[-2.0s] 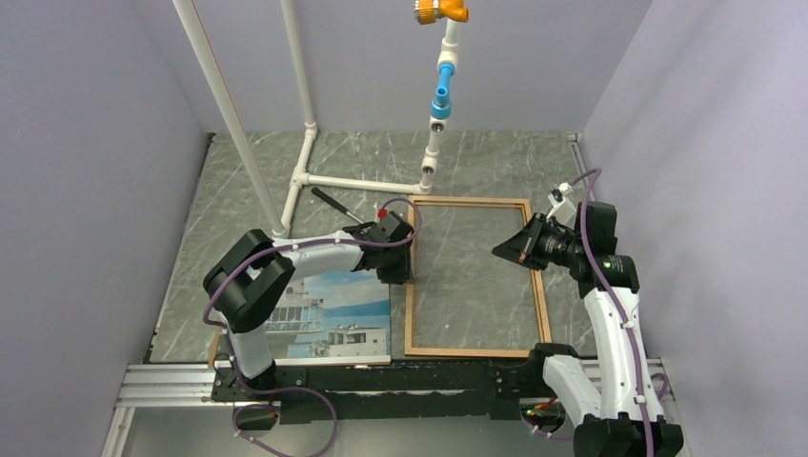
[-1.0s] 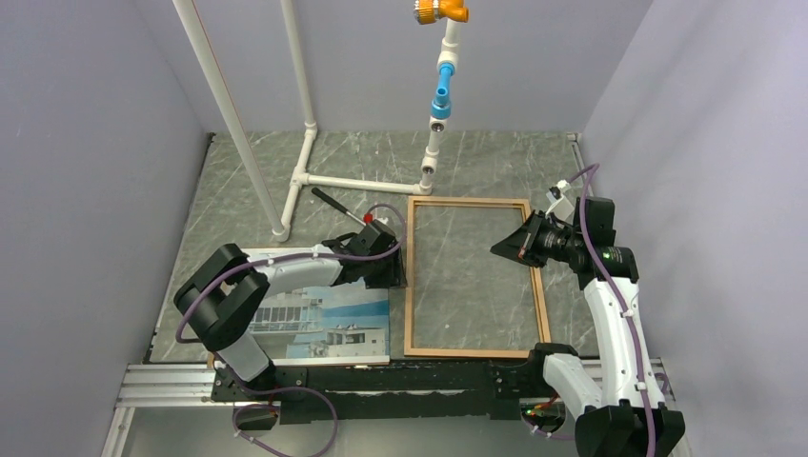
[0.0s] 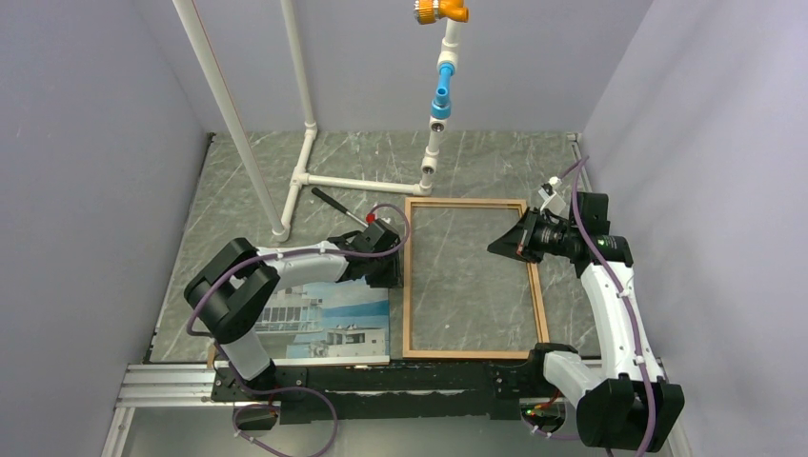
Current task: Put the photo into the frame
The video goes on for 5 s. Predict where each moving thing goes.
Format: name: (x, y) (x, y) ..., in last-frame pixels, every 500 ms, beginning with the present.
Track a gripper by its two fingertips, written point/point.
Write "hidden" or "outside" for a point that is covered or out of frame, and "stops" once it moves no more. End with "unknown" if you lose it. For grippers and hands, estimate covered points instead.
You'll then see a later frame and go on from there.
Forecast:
robot's right gripper: (489, 247)/(489, 247) (495, 250)/(495, 251) (494, 255)/(504, 261) (488, 254)/(509, 266) (481, 259)/(512, 272) (488, 260)/(521, 272) (494, 257)/(529, 269) (494, 258)/(528, 270) (497, 259)/(532, 270) stops

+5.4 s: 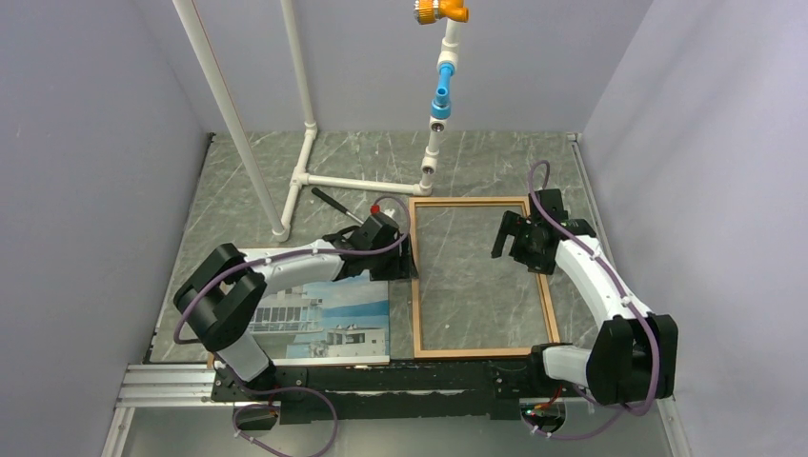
robot's left gripper: (396, 277)/(418, 275) (393, 260)/(413, 260) (371, 234)/(395, 239) (351, 236)/(378, 239) (340, 233)/(368, 238) (335, 233)/(362, 238) (334, 232)/(361, 236) (331, 248)/(367, 245) (318, 286)/(336, 281) (324, 297)/(325, 297) (325, 297)/(325, 297)
robot's right gripper: (494, 255)/(529, 268) (478, 255)/(512, 266) (439, 260)/(470, 266) (384, 264)/(415, 265) (369, 258)/(398, 258) (378, 263)/(396, 263) (386, 263)/(386, 263) (393, 260)/(393, 260) (382, 267)/(400, 269) (365, 253)/(391, 253) (362, 254)/(386, 253)

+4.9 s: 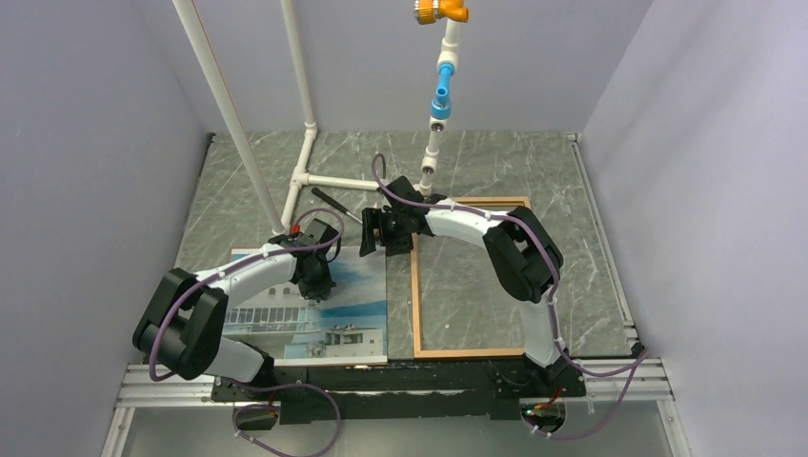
robot's right gripper: (361, 254)/(386, 254) (368, 247)/(386, 247) (364, 246)/(381, 245) (362, 255)/(378, 254) (356, 263)/(377, 262) (360, 254)/(386, 252) (367, 254)/(383, 254) (370, 254)/(383, 254) (371, 268)/(382, 266) (370, 281)/(380, 281) (354, 292)/(356, 292)

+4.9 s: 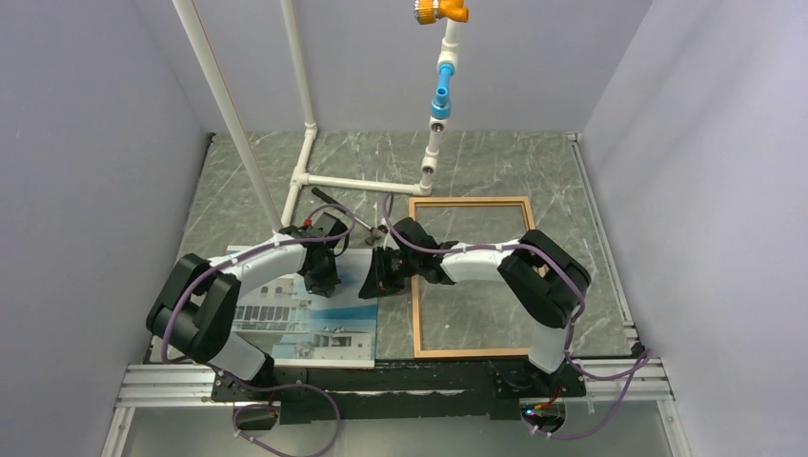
robot's right gripper: (359, 295)/(362, 295) (359, 286)/(361, 286) (347, 266)/(371, 263) (347, 259)/(373, 254) (351, 254)/(372, 250) (340, 278)/(354, 276) (328, 263)/(352, 258) (328, 252)/(354, 246) (335, 250)/(359, 245) (339, 256)/(361, 252) (348, 278)/(370, 272)

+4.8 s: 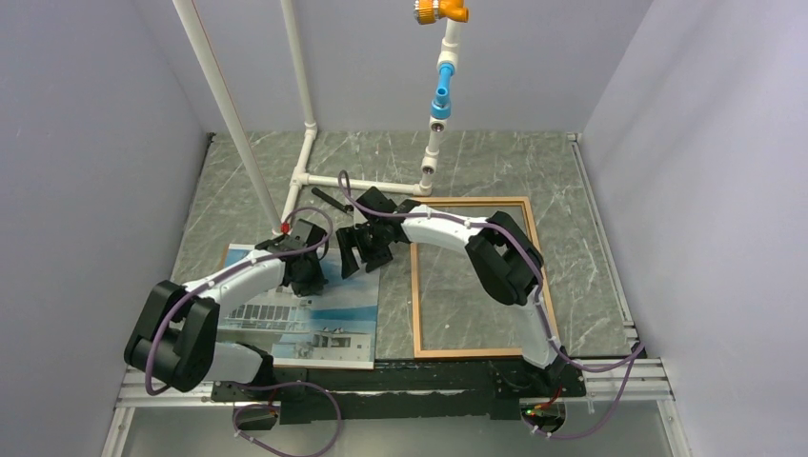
photo of white building and sky: (297, 306) (297, 306) (297, 306) (297, 306) (299, 305) (313, 305) (330, 306) (337, 307) stops
robot's left gripper: (320, 292)/(320, 292) (315, 289)/(339, 282) (253, 285)/(286, 266) (206, 317)/(227, 284) (206, 311)/(223, 282) (224, 294)/(246, 271) (246, 300)/(269, 278) (251, 304)/(274, 281) stops
robot's right gripper: (344, 276)/(367, 271) (359, 285)/(385, 279) (367, 292)/(395, 290) (364, 292)/(391, 293) (362, 293)/(389, 296) (364, 293)/(390, 296) (385, 292)/(413, 295) (391, 292)/(420, 293) (415, 276)/(439, 278) (411, 260)/(423, 262) (420, 260)/(420, 260)

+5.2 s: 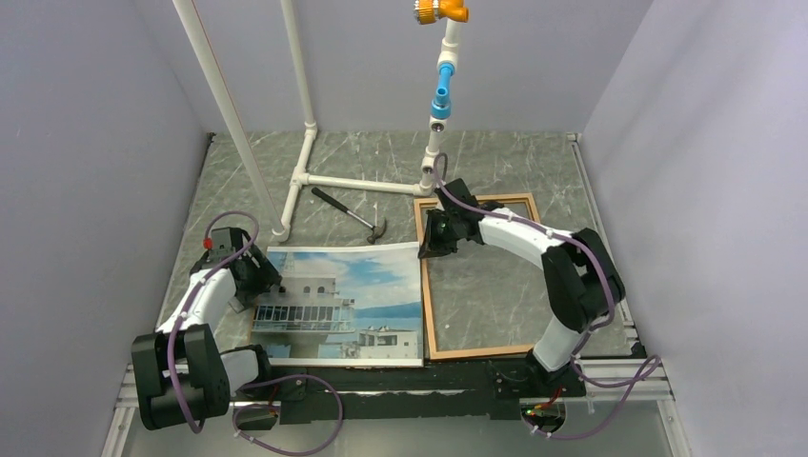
robot's left gripper: (253, 303)/(278, 284) (258, 301)/(283, 282) (256, 290)/(284, 272) (264, 302)/(290, 284) (265, 311)/(291, 292) (265, 311)/(291, 291) (265, 310)/(291, 291) (266, 310)/(291, 290) (269, 307)/(292, 291) stops
robot's right gripper: (420, 255)/(420, 255) (426, 254)/(430, 255) (418, 263)/(431, 266) (415, 301)/(431, 304) (411, 329)/(427, 333) (407, 339)/(422, 342) (406, 341)/(424, 343) (400, 342)/(416, 345) (391, 334)/(406, 339) (400, 331)/(417, 335) (402, 332)/(419, 336)

